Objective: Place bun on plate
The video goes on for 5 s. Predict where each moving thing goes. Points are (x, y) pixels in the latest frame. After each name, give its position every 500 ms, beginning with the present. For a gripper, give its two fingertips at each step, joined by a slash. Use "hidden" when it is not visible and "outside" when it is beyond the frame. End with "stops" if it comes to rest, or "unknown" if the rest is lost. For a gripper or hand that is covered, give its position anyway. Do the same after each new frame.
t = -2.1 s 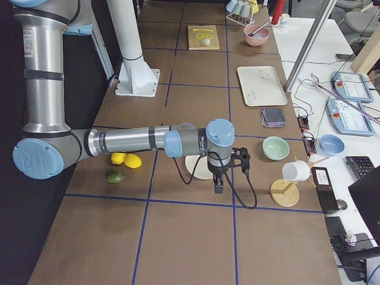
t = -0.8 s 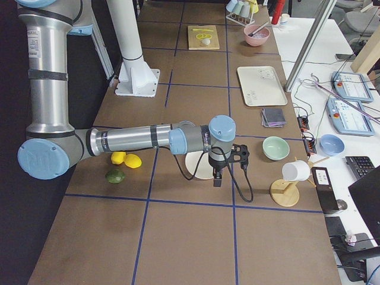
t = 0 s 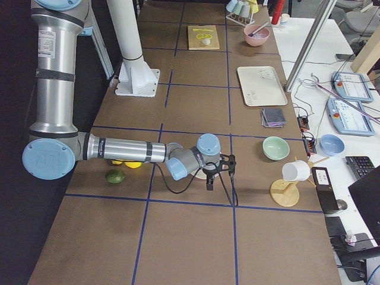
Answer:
round cream plate: (204, 163) (204, 163) (204, 163) (204, 163) (205, 162) (213, 144) (221, 125) (226, 106) (222, 91) (218, 85) (213, 84)
robot's right gripper: (212, 169)/(211, 187) (208, 169)/(207, 186) (206, 170)/(204, 186) (205, 174)/(204, 185) (205, 178)/(204, 179) (210, 166)/(210, 166) (223, 140)/(223, 141) (226, 118)/(226, 119) (220, 101)/(220, 101) (211, 91)/(211, 92) (206, 91)/(206, 91)

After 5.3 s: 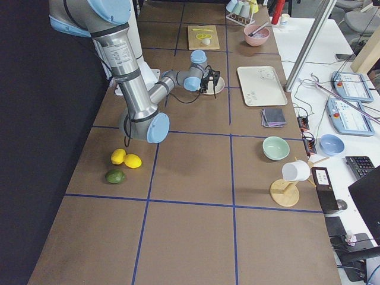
robot's left gripper: outside outside outside/(213, 3) (208, 14)/(209, 20) (203, 30)/(204, 36) (205, 35)/(205, 41) (205, 37)/(205, 43) (203, 38)/(204, 44) stops
robot's right gripper: (206, 90)/(205, 92) (207, 82)/(203, 93) (211, 85)/(208, 95) (221, 93)/(220, 103) (225, 105)/(228, 116) (226, 112)/(230, 124) stops

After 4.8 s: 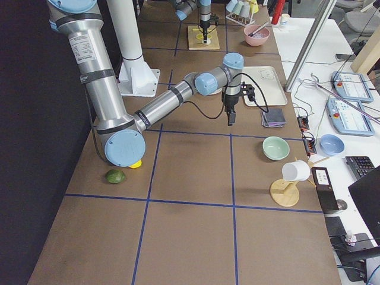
white bun: (206, 42) (208, 41) (210, 41) (211, 47) (207, 65) (207, 75) (207, 82) stops
robot's left gripper: (204, 40)/(204, 44) (205, 40)/(205, 42) (208, 41)/(208, 43) (210, 46)/(211, 48) (205, 65)/(206, 67) (203, 78)/(204, 80) (205, 82)/(206, 84) (207, 82)/(208, 87) (208, 77)/(210, 86) (213, 58)/(215, 67) (218, 32)/(218, 40)
robot's right gripper: (227, 112)/(230, 125) (226, 113)/(229, 126) (226, 115)/(229, 128) (225, 122)/(228, 136) (221, 142)/(225, 158) (218, 164)/(223, 183) (215, 174)/(220, 195) stops

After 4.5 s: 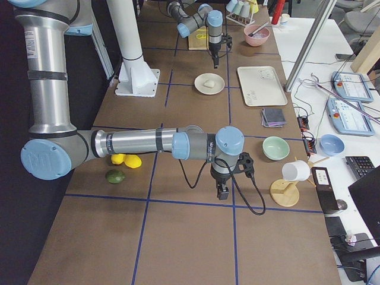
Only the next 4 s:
robot's left gripper: (213, 60)/(215, 69) (218, 33)/(218, 41) (222, 11)/(220, 18) outside/(217, 1) outside outside stops

